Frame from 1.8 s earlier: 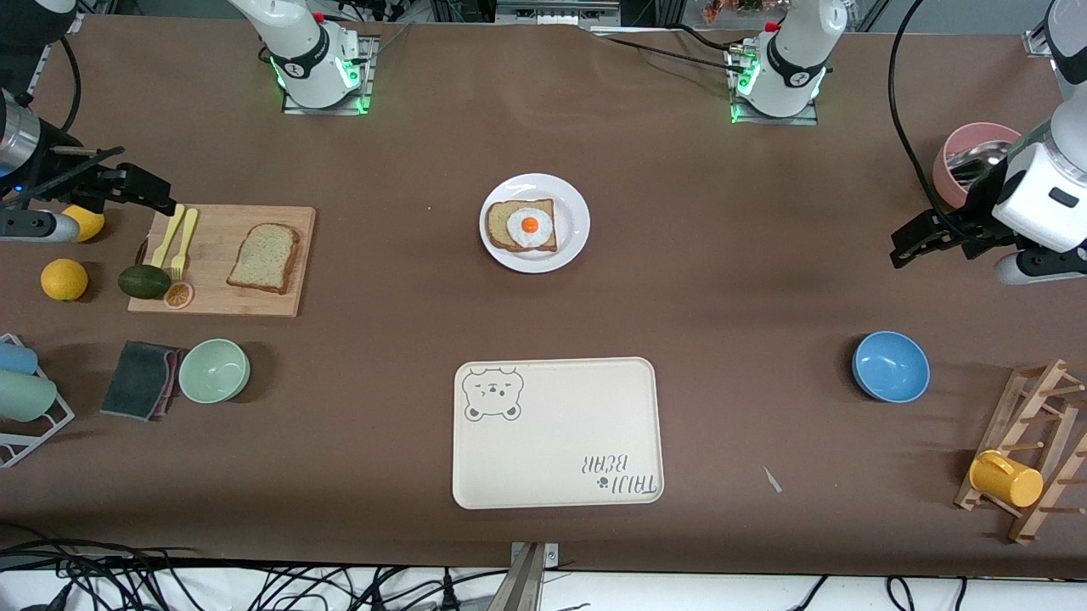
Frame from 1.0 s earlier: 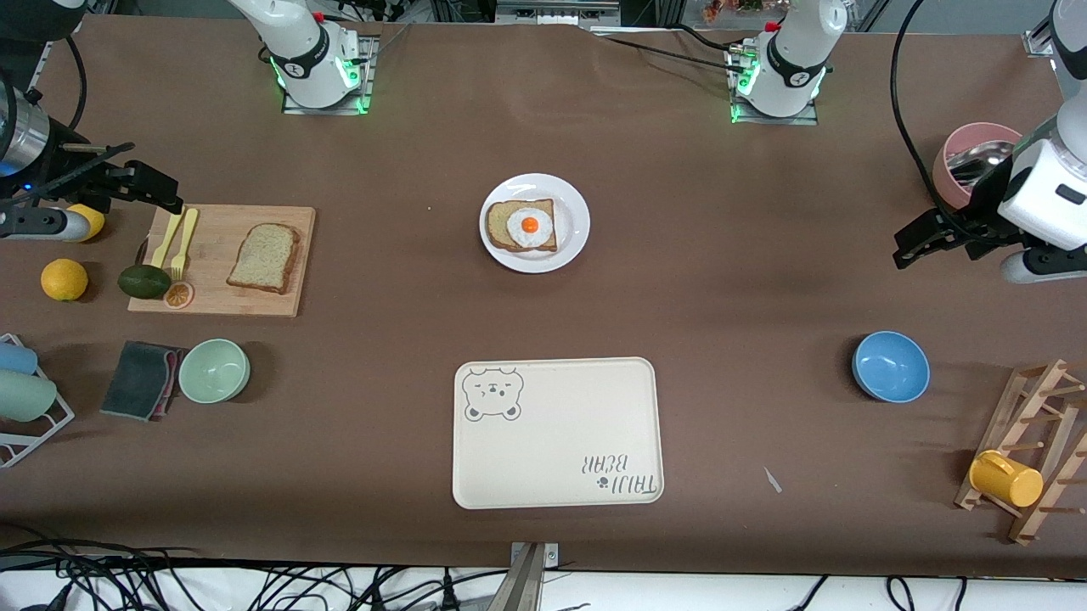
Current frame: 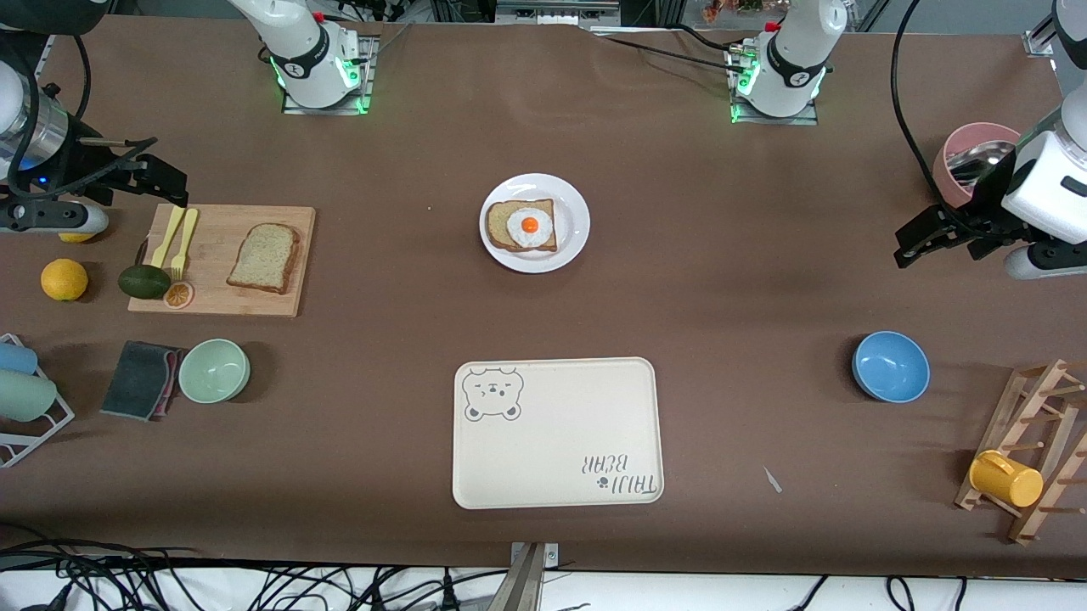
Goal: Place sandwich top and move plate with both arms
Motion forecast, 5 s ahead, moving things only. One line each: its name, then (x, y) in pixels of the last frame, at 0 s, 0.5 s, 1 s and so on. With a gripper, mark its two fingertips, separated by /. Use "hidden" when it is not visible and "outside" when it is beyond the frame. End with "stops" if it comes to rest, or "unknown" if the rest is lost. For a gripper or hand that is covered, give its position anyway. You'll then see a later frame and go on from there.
robot's right gripper: (114, 200)/(182, 201) (115, 198)/(183, 199) (146, 214)/(210, 214) (199, 239)/(253, 238) (233, 238)/(281, 240) (253, 256)/(291, 261) (259, 261)/(293, 266) (262, 265)/(295, 269) (268, 265)/(297, 270) (272, 266)/(292, 270) (280, 268)/(283, 268)

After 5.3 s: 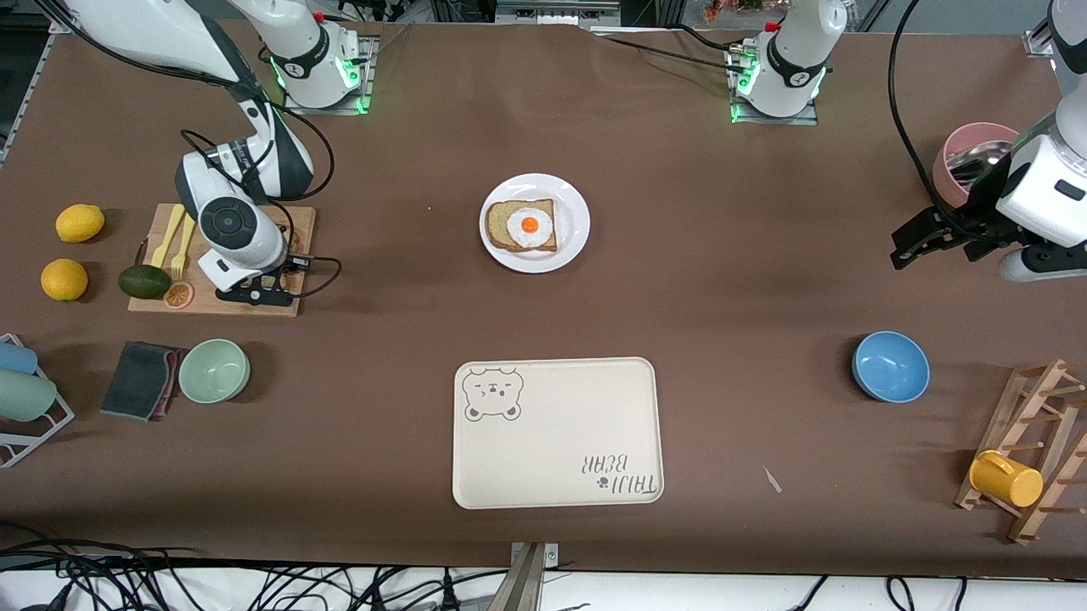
plain bread slice: (263, 258) (285, 255) (344, 247) (412, 236) (481, 226) (524, 219) stops
robot's left gripper: (896, 262)/(963, 255) (896, 262)/(964, 255) (896, 262)/(964, 255) (897, 262)/(964, 255) (901, 265)/(968, 258) (908, 275)/(972, 265) (889, 284)/(951, 275) (874, 289)/(933, 281) (859, 288)/(907, 283) (808, 291)/(842, 290) (747, 280)/(777, 282)
robot's right gripper: (279, 268)/(283, 268) (278, 267)/(282, 268) (363, 251)/(366, 251) (469, 228)/(472, 228) (528, 226)/(531, 226) (545, 211)/(548, 211) (536, 216)/(539, 216) (530, 219)/(543, 219) (512, 226)/(550, 228) (418, 265)/(463, 274) (273, 276)/(327, 289)

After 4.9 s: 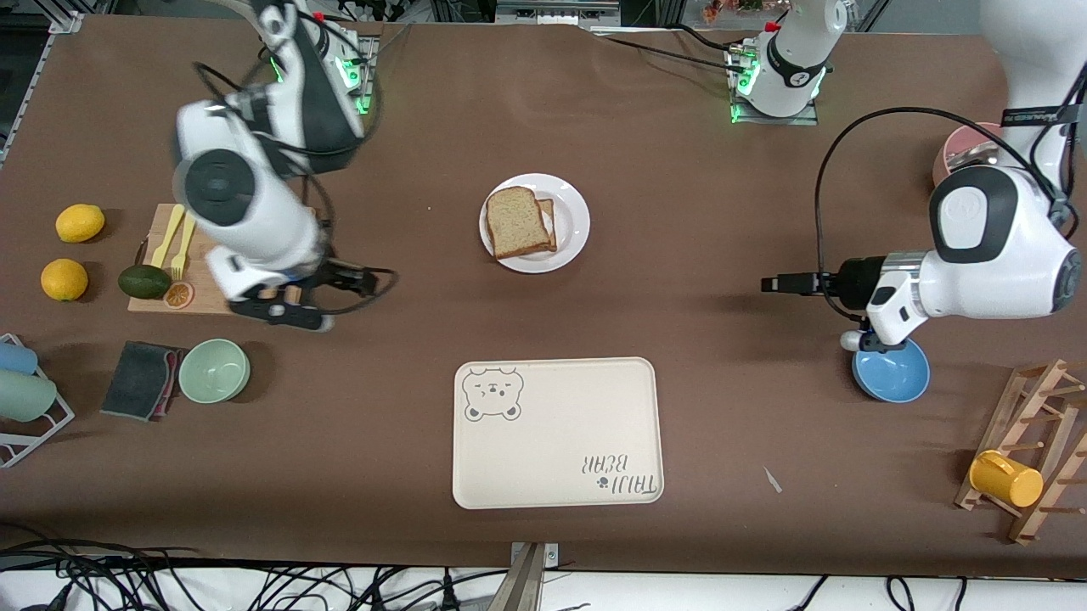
plain bread slice: (518, 222) (518, 222) (518, 222) (518, 222) (518, 222) (518, 222) (518, 222) (518, 222) (518, 228) (519, 239) (519, 250)
white plate: (535, 222) (535, 222) (535, 222) (535, 222) (535, 222) (535, 222) (535, 222) (535, 222) (535, 227) (534, 236) (534, 245)
bread slice with fried egg: (521, 226) (521, 226) (521, 226) (521, 226) (521, 226) (521, 226) (521, 226) (521, 226) (521, 230) (521, 239) (520, 248)
robot's left gripper: (761, 284)/(793, 286) (719, 267)/(746, 273) (711, 255)/(729, 268) (668, 240)/(686, 252) (617, 230)/(637, 240) (594, 223)/(612, 234) (583, 221)/(600, 232) (570, 213)/(585, 223) (568, 213)/(577, 218) (571, 216)/(573, 217) (570, 223)/(571, 223)
robot's right gripper: (306, 279)/(359, 291) (240, 268)/(297, 278) (178, 271)/(232, 282) (135, 252)/(192, 261) (133, 228)/(193, 236) (133, 229)/(194, 236) (143, 217)/(205, 223) (149, 216)/(209, 220) (115, 215)/(177, 221) (97, 214)/(162, 221) (103, 210)/(166, 222)

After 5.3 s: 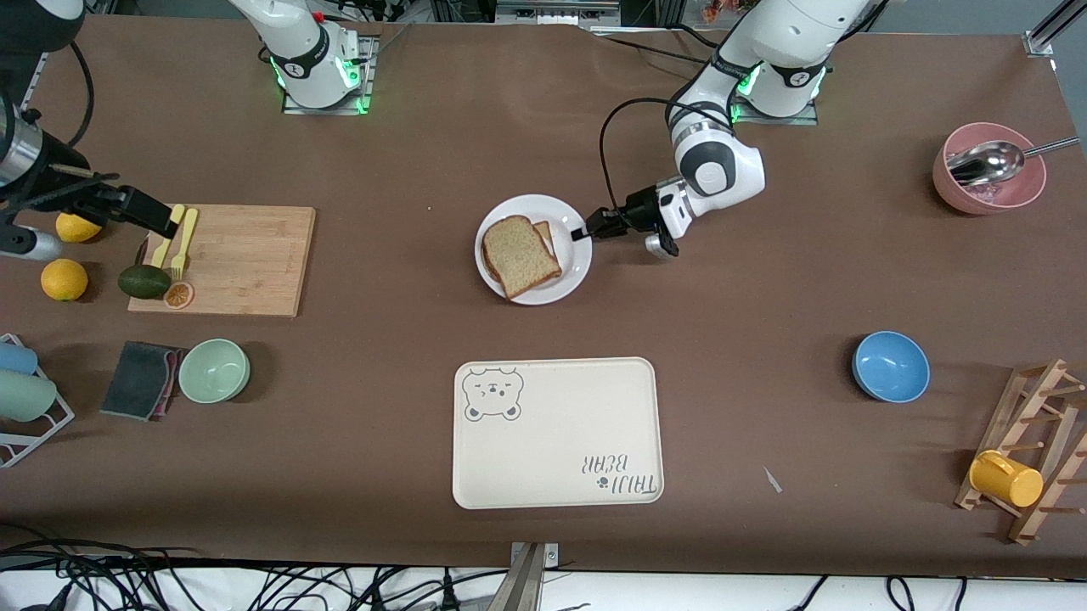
plain bread slice: (520, 256) (526, 307) (533, 359) (542, 407) (551, 444) (558, 461) (562, 473) stops
white plate: (533, 249) (539, 297) (544, 345) (552, 391) (562, 427) (565, 441) (564, 448) stops
bread slice with fried egg: (520, 253) (526, 302) (533, 351) (542, 398) (550, 434) (556, 449) (556, 457) stops
robot's left gripper: (572, 236)/(573, 237) (578, 275)/(579, 276) (582, 322)/(583, 322) (590, 366)/(591, 366) (595, 397)/(596, 397) (596, 408)/(598, 408) (594, 410)/(601, 409) (595, 409)/(604, 408) (603, 396)/(615, 395) (620, 373)/(635, 373) (659, 352)/(678, 357)
robot's right gripper: (109, 219)/(171, 231) (130, 251)/(188, 261) (94, 232)/(159, 245) stops

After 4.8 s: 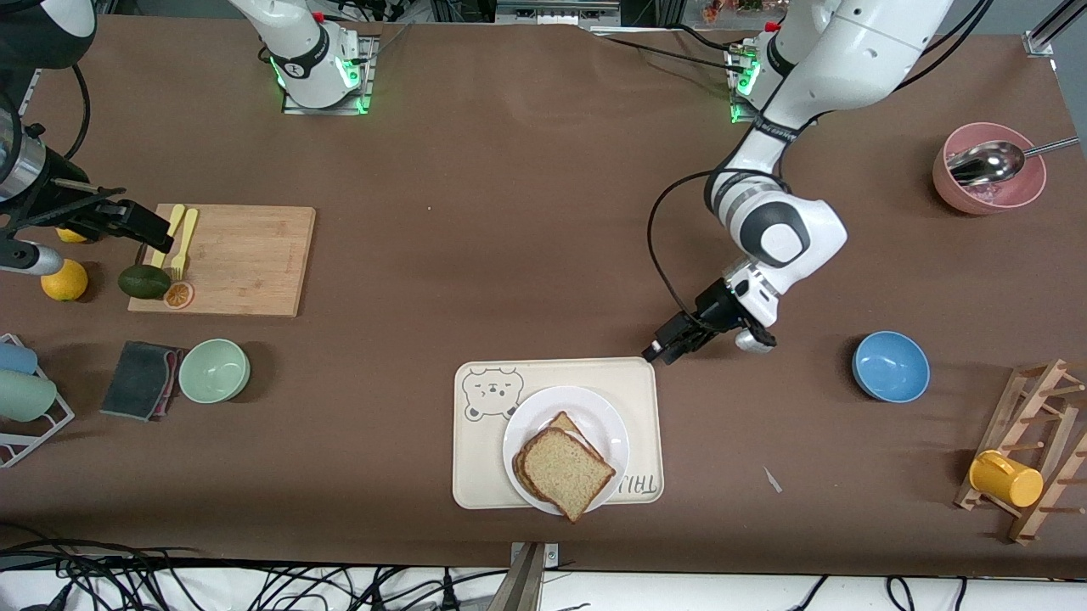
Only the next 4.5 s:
robot's left gripper: (646, 358)/(664, 361) (671, 353)/(687, 361) (699, 344)/(721, 348) (741, 338)/(777, 340) (809, 314)/(857, 313) (880, 273)/(938, 268) (919, 243)/(981, 236) (916, 240)/(980, 233) (919, 232)/(983, 225) (919, 231)/(983, 224)

